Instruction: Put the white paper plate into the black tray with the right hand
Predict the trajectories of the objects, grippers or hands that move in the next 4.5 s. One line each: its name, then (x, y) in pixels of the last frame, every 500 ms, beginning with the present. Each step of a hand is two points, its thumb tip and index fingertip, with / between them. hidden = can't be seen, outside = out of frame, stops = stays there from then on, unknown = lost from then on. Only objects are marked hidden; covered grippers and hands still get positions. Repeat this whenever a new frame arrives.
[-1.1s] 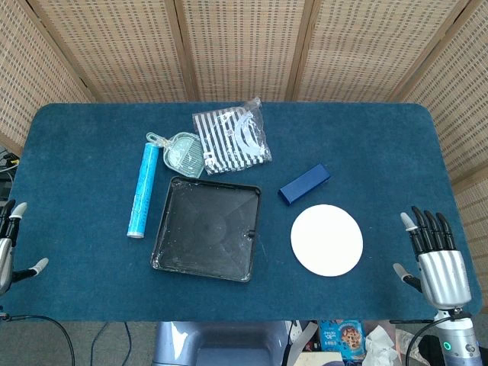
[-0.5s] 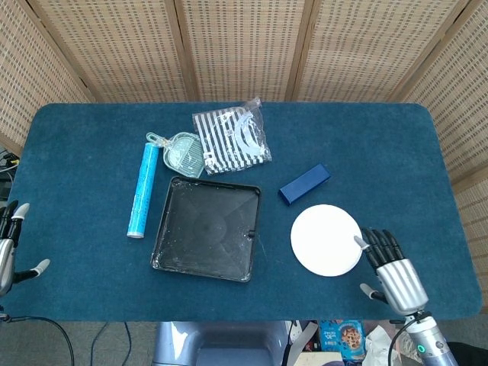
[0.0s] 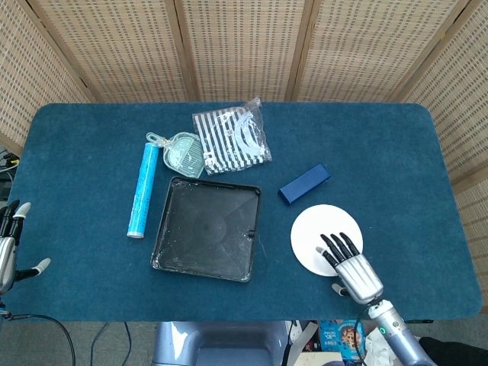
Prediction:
white paper plate: (326, 240) (326, 237) (327, 228) (330, 219) (313, 214) (278, 211) (212, 228) (206, 226) stops
right robot hand: (333, 285)/(317, 249) (330, 275)/(319, 247) (331, 260)/(324, 242) (337, 247)/(332, 233) (324, 242)/(318, 230) (294, 239)/(286, 230) (226, 246)/(214, 242) (216, 235)/(195, 226) (246, 219)/(228, 200) (369, 239)/(370, 188)

